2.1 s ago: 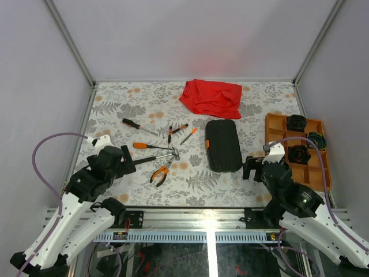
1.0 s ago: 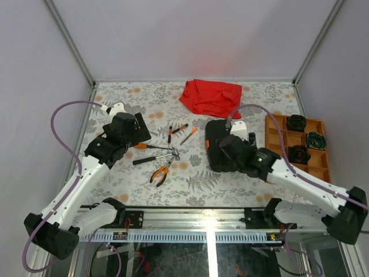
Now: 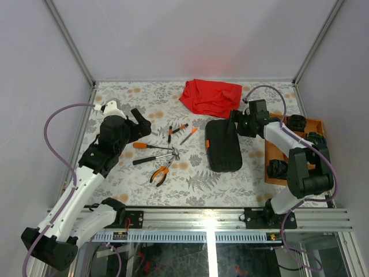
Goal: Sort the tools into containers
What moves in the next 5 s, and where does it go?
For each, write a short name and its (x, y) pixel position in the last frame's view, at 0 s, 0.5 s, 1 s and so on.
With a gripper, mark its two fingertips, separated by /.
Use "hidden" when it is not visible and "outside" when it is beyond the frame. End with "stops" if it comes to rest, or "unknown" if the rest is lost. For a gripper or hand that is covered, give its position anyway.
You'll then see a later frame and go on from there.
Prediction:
black tool case: (223, 145) (222, 146) (219, 153) (217, 153) (214, 153) (214, 153) (215, 152) stops
robot's left gripper: (130, 129)/(149, 122) (138, 134)/(156, 128) (148, 142)/(164, 135) (163, 148)/(178, 142) (169, 148)/(183, 143) (175, 149)/(189, 143) (181, 149)/(193, 143) (187, 149)/(199, 142) (198, 151)/(209, 144) (200, 152)/(210, 146) (200, 151)/(211, 146)
robot's right gripper: (225, 132)/(240, 134) (221, 134)/(235, 135) (222, 145)/(233, 147) (222, 153)/(235, 154) (220, 152)/(229, 154) (222, 150)/(229, 154) (224, 150)/(229, 154) stops

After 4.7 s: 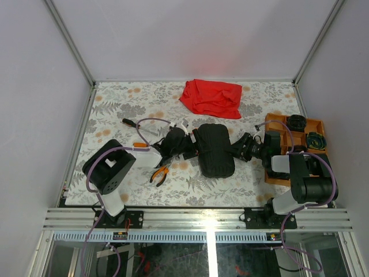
robot's left gripper: (200, 152)/(211, 147) (200, 150)/(211, 146) (200, 145)/(212, 142) (200, 145)/(212, 142) (199, 148)/(210, 144) (199, 149)/(210, 145) (197, 148)/(209, 144) (189, 152)/(202, 146) (192, 147)/(203, 141) (194, 150)/(203, 143) (195, 151)/(204, 143)

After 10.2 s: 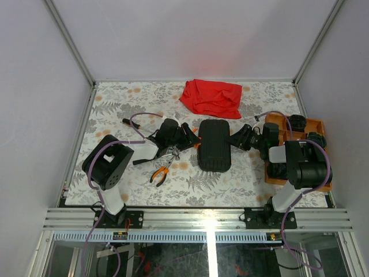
black tool case: (214, 146) (214, 146) (214, 146) (214, 146) (214, 146) (221, 141) (222, 141) (222, 141) (222, 141) (220, 145) (221, 148)
robot's left gripper: (194, 143)/(200, 139) (196, 142)/(200, 139) (193, 141)/(198, 138) (187, 145)/(192, 141) (184, 145)/(189, 142) (183, 143)/(190, 141) (178, 139)/(188, 136) (171, 139)/(181, 136) (169, 142)/(180, 139) (168, 145)/(178, 142) (180, 156)/(191, 155)
robot's right gripper: (226, 140)/(229, 142) (226, 140)/(230, 142) (226, 140)/(229, 142) (226, 140)/(229, 142) (226, 139)/(230, 142) (234, 134)/(243, 136) (222, 131)/(235, 129) (208, 130)/(219, 127) (208, 133)/(216, 129) (206, 141)/(211, 137) (207, 146)/(215, 141)

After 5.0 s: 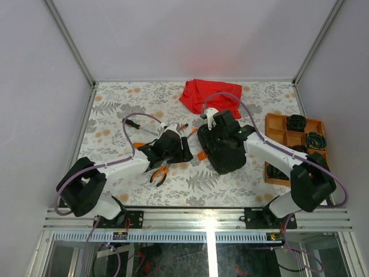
black tool case: (221, 148) (221, 148) (221, 148) (222, 148) (222, 147) (222, 147) (223, 147) (224, 146) (227, 145) (231, 143) (230, 146)
robot's left gripper: (181, 157)/(191, 155) (188, 160)/(196, 158) (193, 156)/(199, 154) (196, 155)/(199, 154) (199, 154)/(200, 154) (199, 154)/(200, 154) (199, 154)/(200, 154) (199, 154)/(200, 153) (198, 153)/(199, 153) (198, 153)/(199, 153) (191, 155)/(192, 155)
robot's right gripper: (207, 146)/(215, 141) (214, 144)/(225, 139) (213, 145)/(226, 139) (214, 145)/(227, 138) (214, 145)/(229, 138) (209, 153)/(225, 143) (211, 155)/(226, 143) (213, 151)/(229, 140) (225, 138)/(243, 132) (246, 126)/(266, 128) (264, 129)/(283, 136)

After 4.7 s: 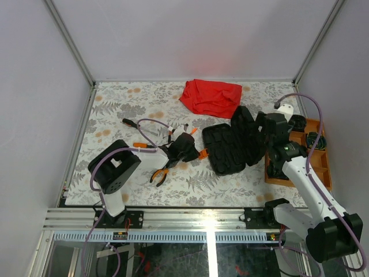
black tool case: (234, 143) (228, 148) (223, 152) (219, 154) stops
robot's left gripper: (196, 153)/(197, 153) (188, 157)/(188, 157) (181, 162)/(182, 161) (175, 167)/(178, 166) (164, 157)/(174, 155) (154, 168)/(165, 166) (152, 171)/(163, 169) (156, 173)/(165, 172) (164, 177)/(170, 176) (160, 171)/(167, 169) (156, 175)/(162, 174)
robot's right gripper: (257, 127)/(276, 132) (258, 130)/(277, 135) (238, 137)/(253, 139) (223, 147)/(237, 146) (236, 122)/(255, 127) (253, 106)/(268, 121) (253, 111)/(267, 125) (250, 111)/(264, 124) (254, 116)/(268, 128) (246, 133)/(262, 141) (239, 138)/(255, 144)

